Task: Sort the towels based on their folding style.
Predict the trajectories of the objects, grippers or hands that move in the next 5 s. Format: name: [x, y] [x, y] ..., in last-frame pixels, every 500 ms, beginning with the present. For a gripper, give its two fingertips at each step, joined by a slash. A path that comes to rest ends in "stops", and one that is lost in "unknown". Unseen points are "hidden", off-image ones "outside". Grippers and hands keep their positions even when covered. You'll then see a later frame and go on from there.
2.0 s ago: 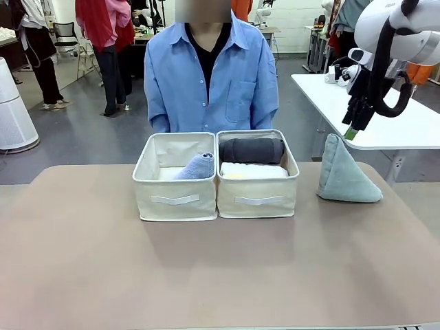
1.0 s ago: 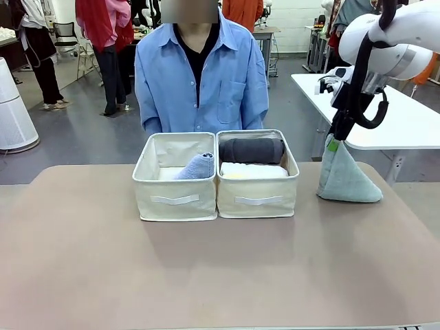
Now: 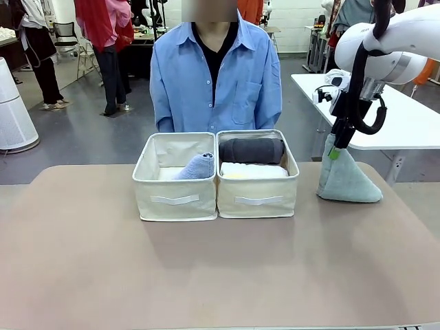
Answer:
green triangular folded towel: [344, 176] [344, 175] [346, 168] [352, 123] [354, 112] [326, 105] [225, 103] [195, 111] [191, 112] [176, 119] [171, 135]
robot's right gripper: [330, 154]/[330, 157] [331, 156]/[331, 156] [333, 151]/[334, 152] [340, 98]/[340, 100] [344, 85]/[345, 87] [311, 76]/[311, 79] [204, 73]/[204, 76] [188, 82]/[187, 84] [188, 85]/[187, 88] [166, 89]/[165, 92] [163, 111]/[163, 114]

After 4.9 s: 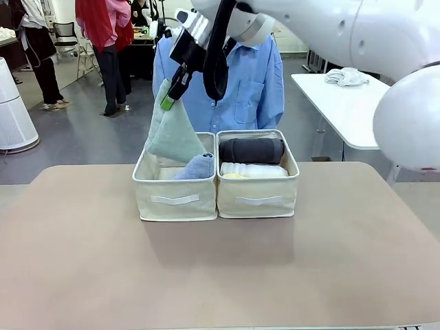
green triangular folded towel: [172, 131] [168, 151] [173, 157] [174, 165] [173, 165] [173, 165] [172, 167] [172, 170] [172, 172] [171, 171] [169, 169]
robot's right gripper: [165, 106]/[164, 109] [159, 128]/[159, 130] [164, 136]/[163, 138] [164, 147]/[164, 149] [163, 149]/[163, 151] [161, 147]/[161, 149] [162, 152]/[162, 154] [161, 157]/[161, 160] [161, 152]/[162, 161] [161, 150]/[162, 160] [166, 137]/[166, 149]

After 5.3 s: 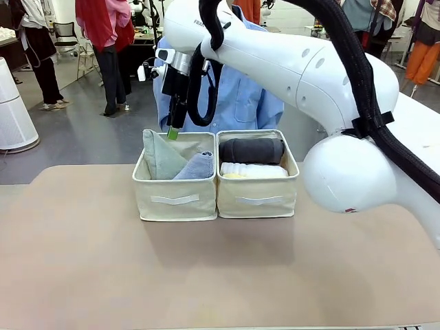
robot's right gripper: [171, 127]/[171, 139] [179, 126]/[178, 138] [239, 124]/[230, 133] [239, 124]/[230, 133] [239, 124]/[230, 133] [243, 124]/[233, 132] [267, 139]/[255, 146] [327, 135]/[308, 146] [335, 103]/[309, 113] [355, 133]/[332, 147] [350, 129]/[326, 142]

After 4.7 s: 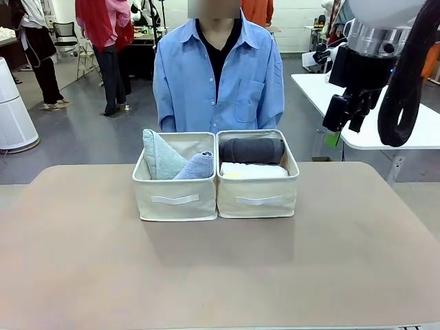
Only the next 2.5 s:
robot's right gripper: [354, 131]/[331, 145] [341, 128]/[324, 140] [402, 94]/[421, 110] [436, 91]/outside [437, 91]/outside [436, 92]/outside

